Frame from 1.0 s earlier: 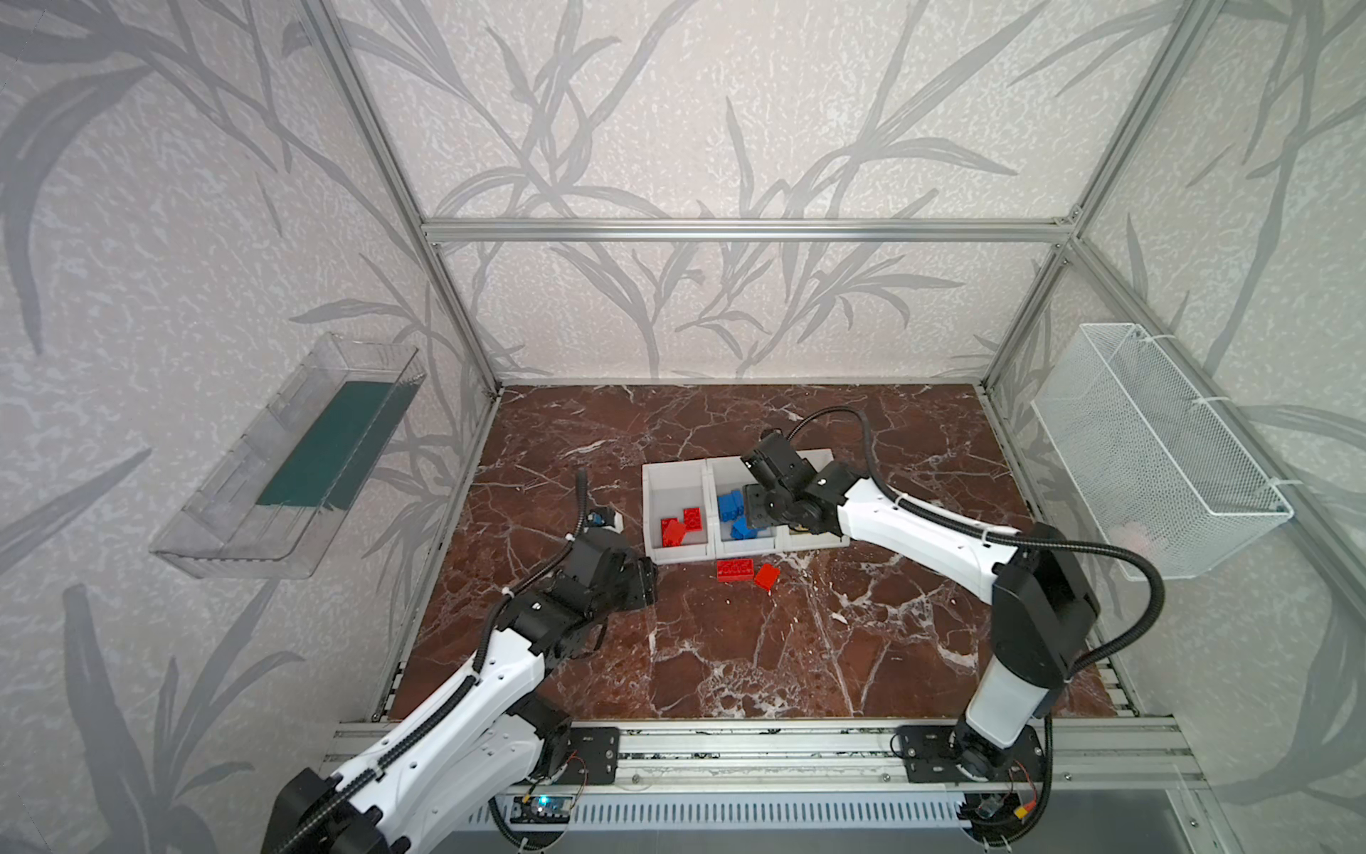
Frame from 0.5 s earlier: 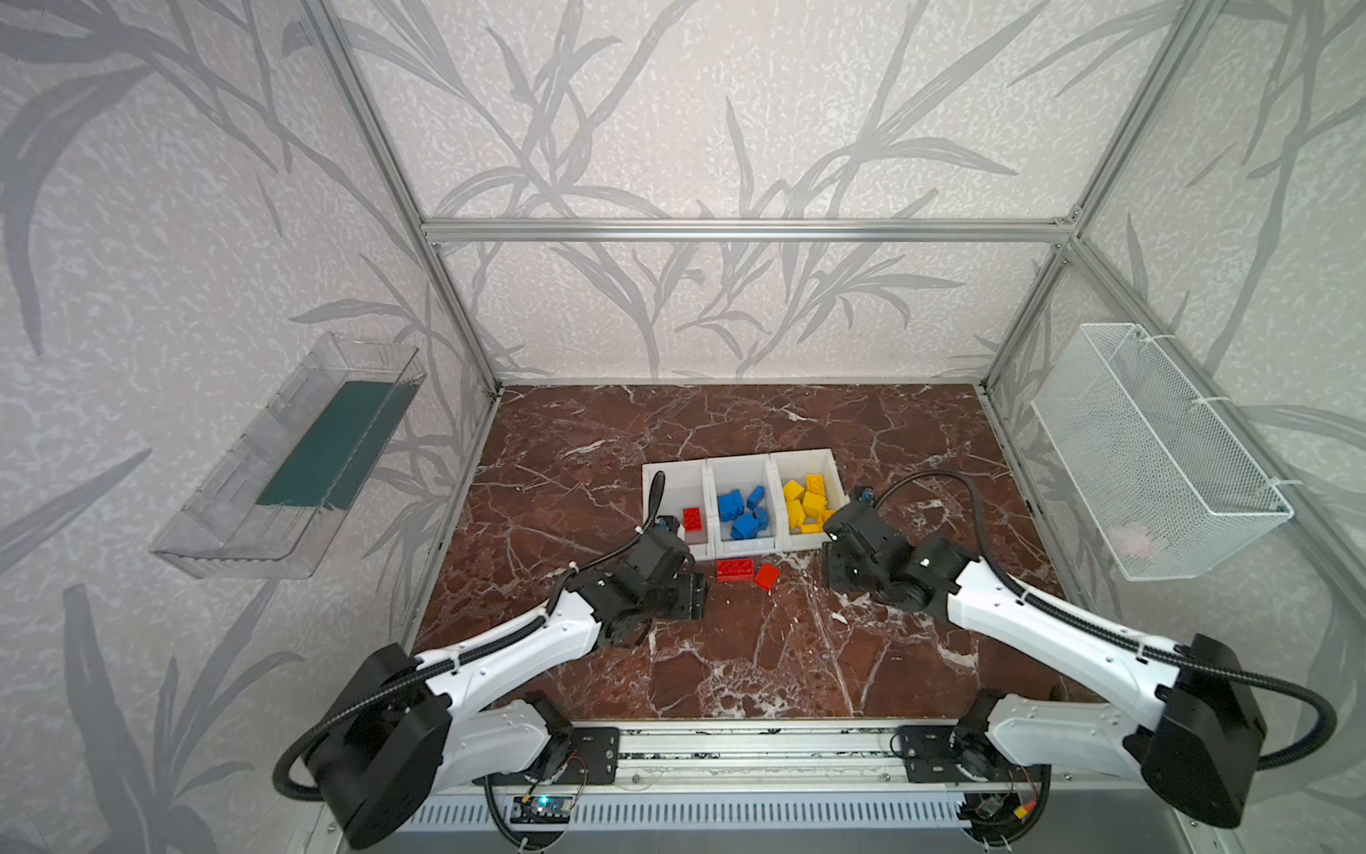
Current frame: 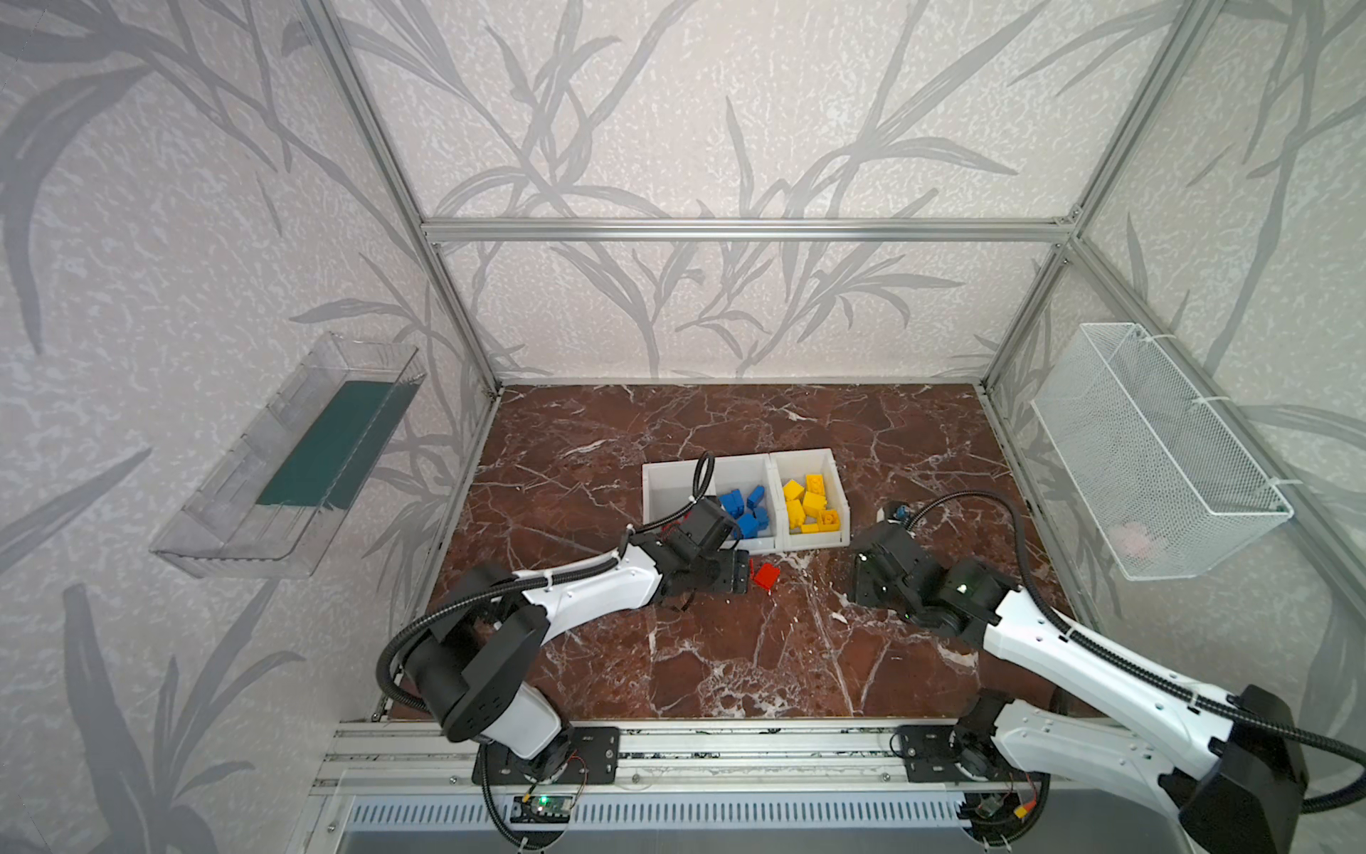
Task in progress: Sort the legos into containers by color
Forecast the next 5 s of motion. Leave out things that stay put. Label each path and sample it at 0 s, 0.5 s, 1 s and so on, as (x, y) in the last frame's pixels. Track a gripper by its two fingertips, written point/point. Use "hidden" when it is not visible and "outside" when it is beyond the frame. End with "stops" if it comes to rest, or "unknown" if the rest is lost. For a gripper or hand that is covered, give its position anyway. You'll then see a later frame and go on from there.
left gripper: (743, 591)/(747, 555) (759, 588)/(764, 554) (752, 584)/(761, 558) (746, 586)/(756, 562) (738, 575)/(746, 551) (720, 549)/(727, 527) (689, 511)/(700, 495) (680, 530)/(680, 492) (644, 570)/(640, 532) stops
right gripper: (854, 602)/(856, 562) (866, 611)/(866, 568) (870, 614)/(870, 571) (872, 616)/(872, 574) (874, 617)/(874, 574) (876, 618)/(876, 575) (877, 619)/(877, 576) (848, 622)/(843, 584) (792, 598)/(775, 566) (771, 596)/(751, 570) (771, 595)/(753, 572)

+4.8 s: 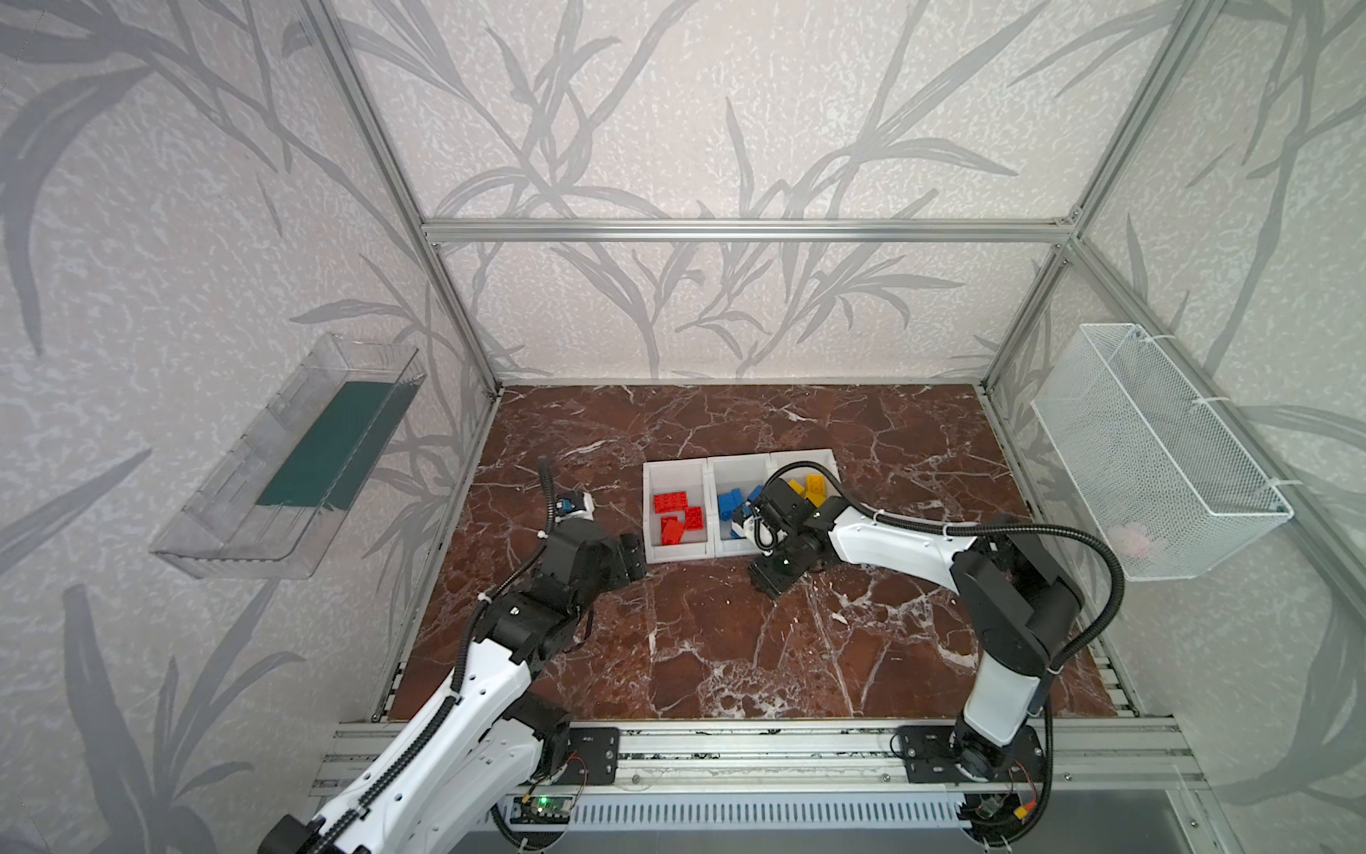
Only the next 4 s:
left gripper: (642, 574)/(638, 536) (642, 574)/(638, 536) (641, 578)/(634, 540) (635, 584)/(628, 546) (634, 585)/(626, 547) (619, 562)/(606, 521) (605, 537)/(553, 522) (596, 517)/(514, 532) (589, 504)/(510, 525)
right gripper: (771, 596)/(751, 570) (771, 594)/(756, 574) (752, 592)/(735, 571) (701, 540)/(684, 518) (711, 532)/(692, 502) (825, 541)/(806, 502) (903, 563)/(887, 523) (904, 560)/(887, 527) (901, 544)/(879, 515)

